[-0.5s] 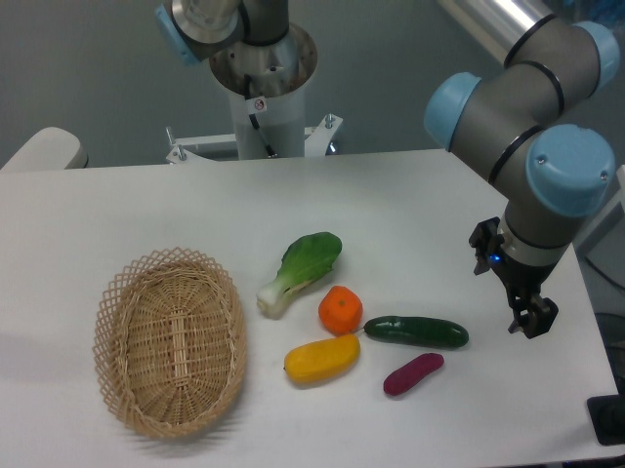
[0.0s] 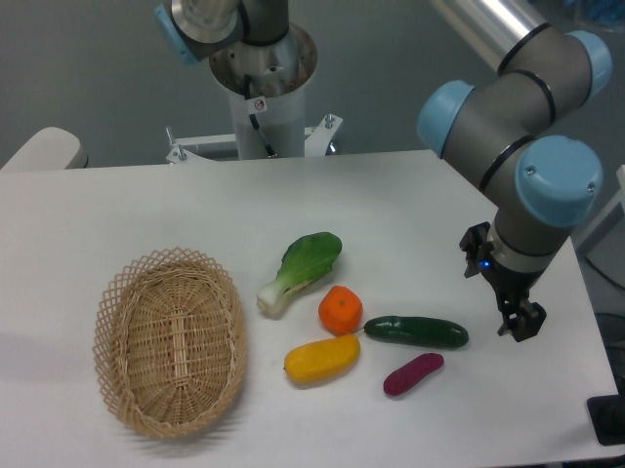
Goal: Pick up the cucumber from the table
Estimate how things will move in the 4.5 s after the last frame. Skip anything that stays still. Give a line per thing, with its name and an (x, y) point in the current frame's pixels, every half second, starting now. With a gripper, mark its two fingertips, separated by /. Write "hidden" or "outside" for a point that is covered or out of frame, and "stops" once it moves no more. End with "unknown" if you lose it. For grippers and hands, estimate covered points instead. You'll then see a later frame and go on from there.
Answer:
dark green cucumber: (416, 331) (416, 331) (416, 331) (416, 331) (416, 331) (416, 331) (416, 331) (420, 330) (429, 328) (399, 331)
gripper: (505, 330)/(474, 276) (474, 344)/(445, 293) (460, 351)/(441, 300) (426, 349)/(413, 299) (413, 347)/(402, 298) (405, 346)/(397, 304) (408, 343)/(402, 308) (411, 335)/(408, 319) (426, 335)/(423, 319) (399, 336)/(395, 319)

